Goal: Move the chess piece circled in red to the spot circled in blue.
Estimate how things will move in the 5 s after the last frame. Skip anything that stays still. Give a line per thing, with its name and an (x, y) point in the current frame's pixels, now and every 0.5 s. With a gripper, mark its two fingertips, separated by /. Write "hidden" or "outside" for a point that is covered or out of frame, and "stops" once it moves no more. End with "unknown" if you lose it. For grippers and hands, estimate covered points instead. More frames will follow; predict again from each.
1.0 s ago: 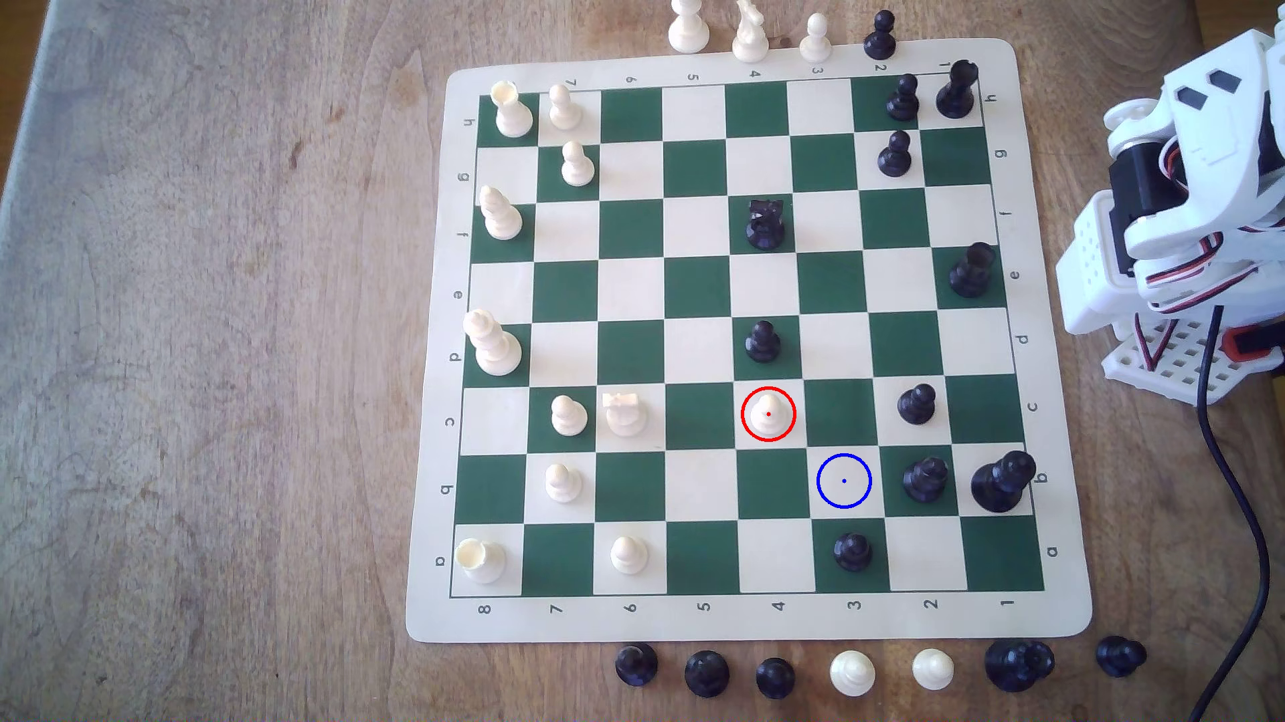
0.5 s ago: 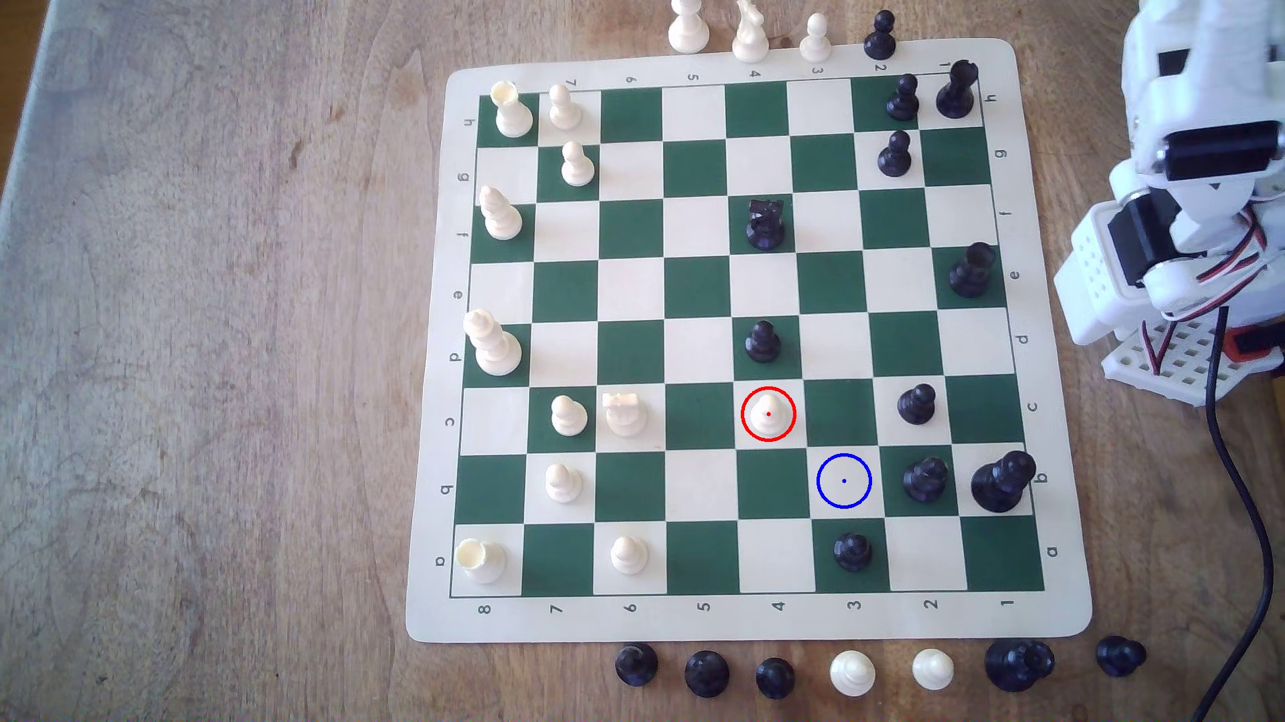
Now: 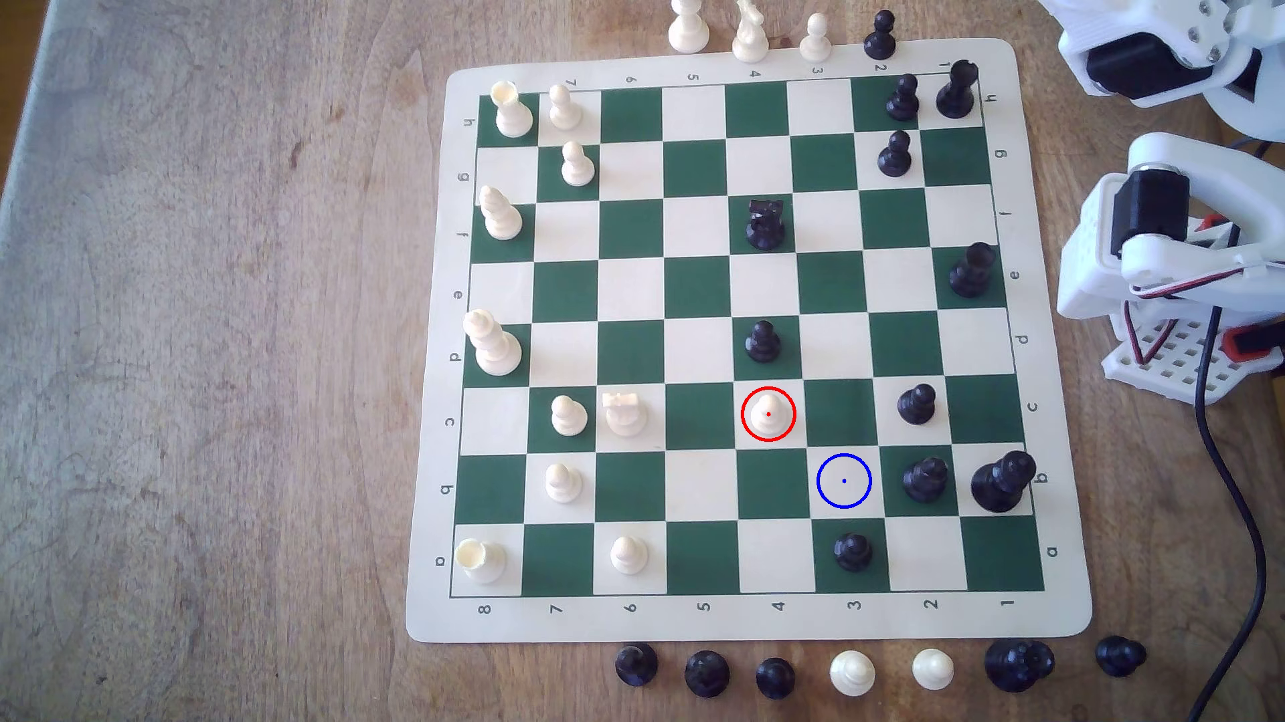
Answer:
white pawn: (769, 413) (769, 413) (769, 413) (769, 413) (769, 413) (769, 413) (769, 413) (769, 413) (767, 410) (819, 449) (843, 481)
gripper: outside (872, 10)/(872, 9) (865, 264)/(856, 239) (858, 356)/(846, 332) (825, 411)/(812, 388) (805, 426)/(791, 402) (774, 428)/(762, 404) (769, 447)/(760, 431) (766, 443)/(761, 432) (847, 499)/(839, 488) (853, 520)/(845, 510)

